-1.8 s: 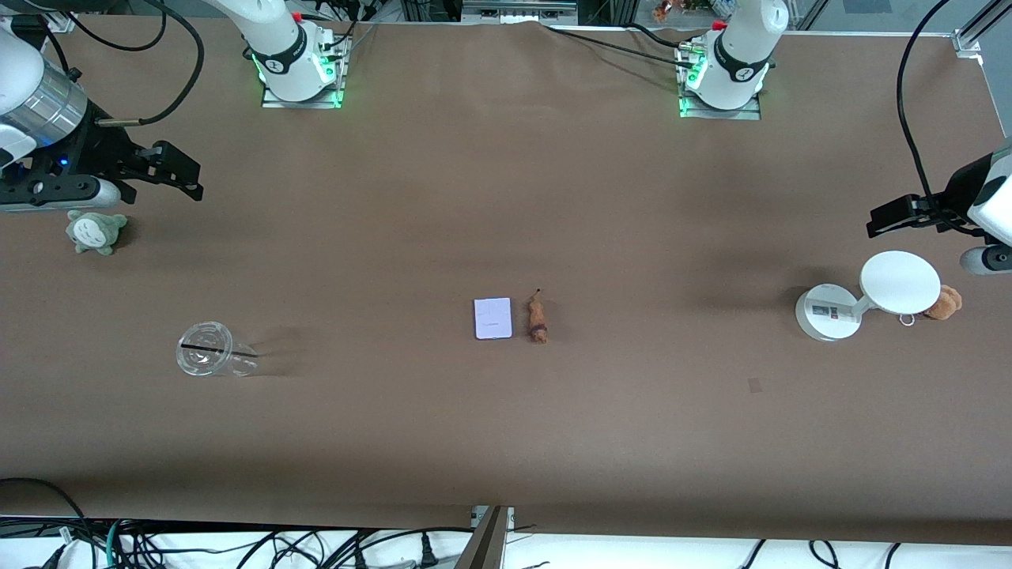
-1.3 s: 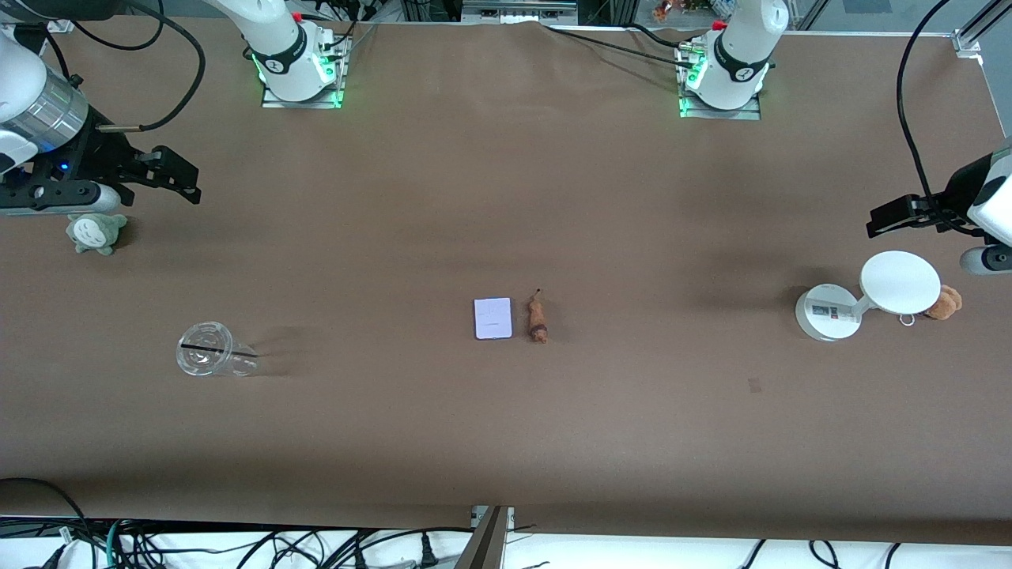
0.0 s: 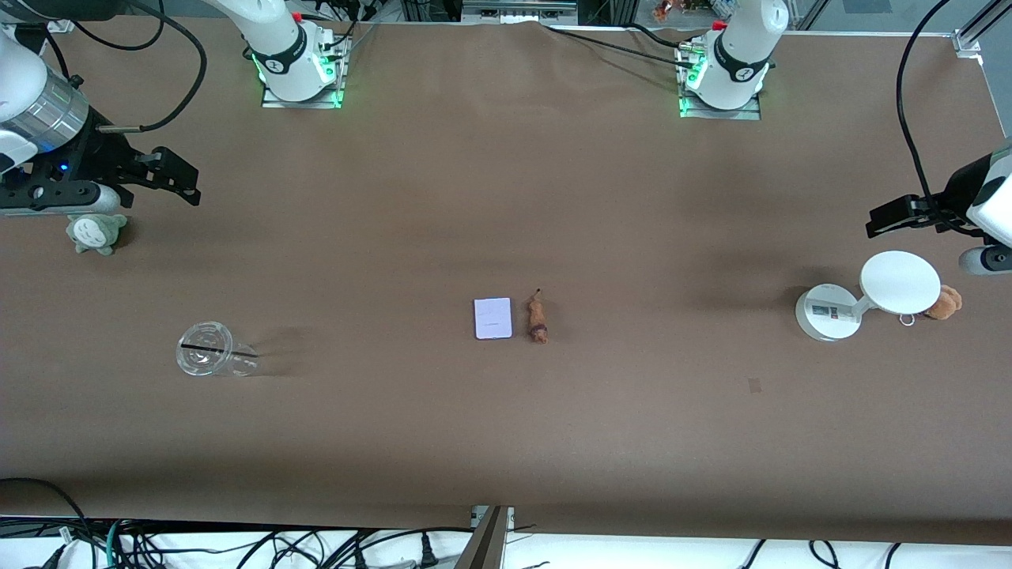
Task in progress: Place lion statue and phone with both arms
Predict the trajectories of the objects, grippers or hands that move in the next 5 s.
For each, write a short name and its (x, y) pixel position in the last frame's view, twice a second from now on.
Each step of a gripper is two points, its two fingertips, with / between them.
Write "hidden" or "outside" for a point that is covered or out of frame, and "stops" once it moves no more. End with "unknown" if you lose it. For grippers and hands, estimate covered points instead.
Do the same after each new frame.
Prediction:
robot's left gripper: (870, 231)/(933, 226) (869, 232)/(932, 226) (838, 235)/(898, 233) (759, 257)/(816, 254) (669, 287)/(722, 284) (586, 315)/(634, 312) (545, 324)/(590, 319) (522, 317)/(565, 313) (520, 316)/(562, 313) (515, 314)/(556, 309) (508, 317)/(545, 314)
robot's right gripper: (134, 203)/(195, 200) (130, 212)/(192, 210) (125, 220)/(186, 219) (121, 232)/(184, 231) (142, 251)/(205, 248) (241, 251)/(296, 241) (262, 262)/(316, 256) (254, 264)/(308, 258) stops

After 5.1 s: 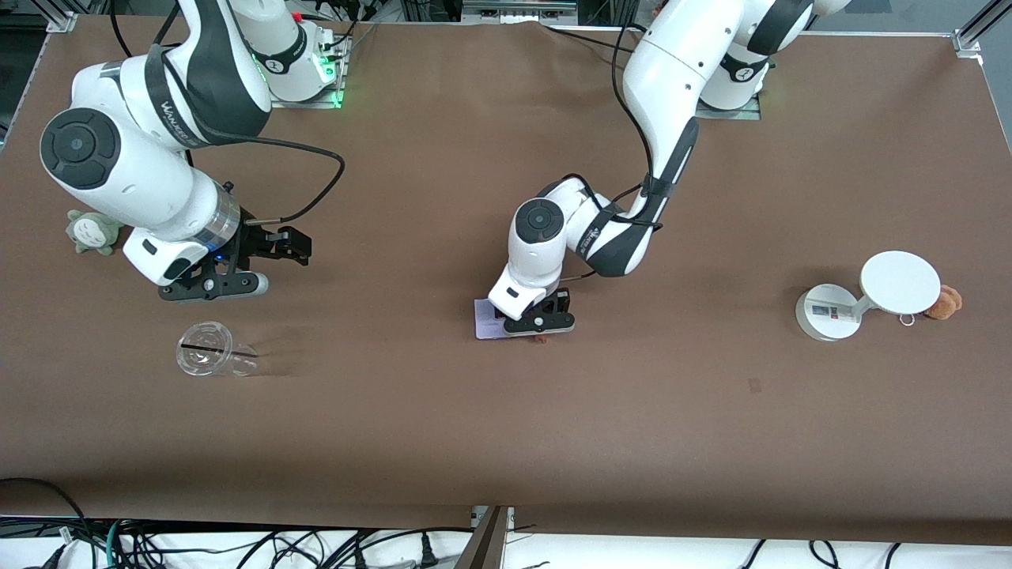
brown lion statue: (538, 319) (538, 319) hidden (701, 326) (723, 322) (765, 316) (776, 315) stops
lavender folded phone: (493, 318) (493, 318) (493, 318) (493, 318) (493, 318) (493, 318) (493, 318) (493, 318) (493, 318) (473, 324) (446, 333)
robot's left gripper: (509, 319)/(546, 316) (520, 322)/(538, 321) (555, 336)/(572, 335) (656, 337)/(674, 337) (743, 325)/(760, 325) (761, 315)/(777, 315) (764, 314)/(780, 314) (767, 314)/(783, 314) (768, 315)/(784, 315) (764, 316)/(789, 316) (755, 311)/(798, 312)
robot's right gripper: (249, 265)/(303, 260) (249, 265)/(303, 260) (267, 267)/(319, 261) (375, 284)/(423, 282) (446, 292)/(491, 291) (458, 311)/(500, 309) (469, 315)/(510, 314) (470, 321)/(511, 319) (474, 323)/(515, 321) (476, 324)/(513, 322) (464, 332)/(500, 331)

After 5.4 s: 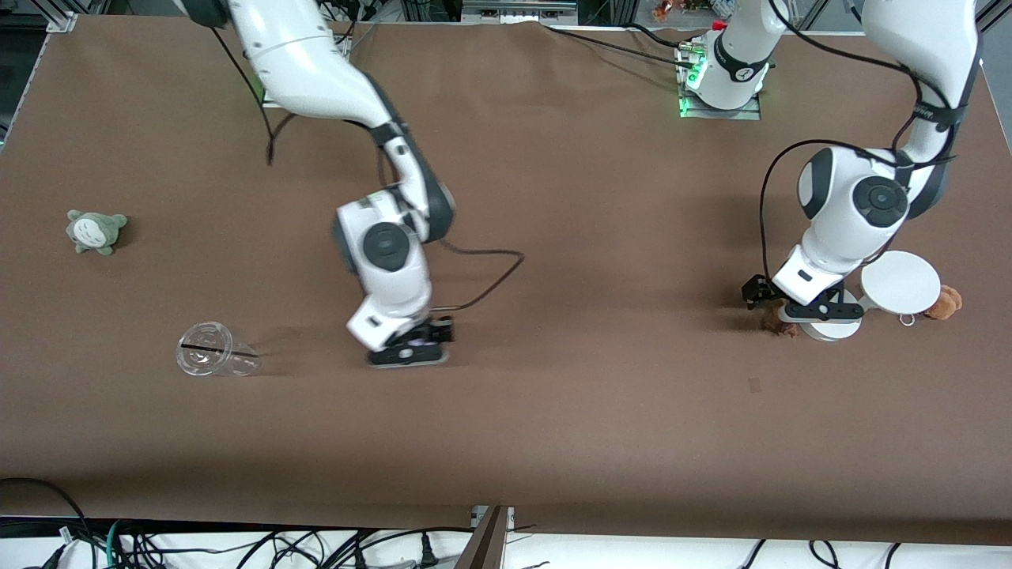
lavender folded phone: (424, 340) (336, 351) (324, 351) stops
robot's left gripper: (750, 306)/(796, 307) (788, 289)/(841, 289) (826, 262)/(887, 260) (862, 242)/(924, 238) (854, 214)/(919, 210) stops
robot's right gripper: (395, 349)/(434, 346) (315, 356)/(352, 350) (305, 356)/(340, 351) (302, 357)/(343, 352) (280, 327)/(326, 322) (206, 238)/(260, 234) (157, 193)/(215, 190) (146, 197)/(207, 195) (129, 202)/(193, 201) stops

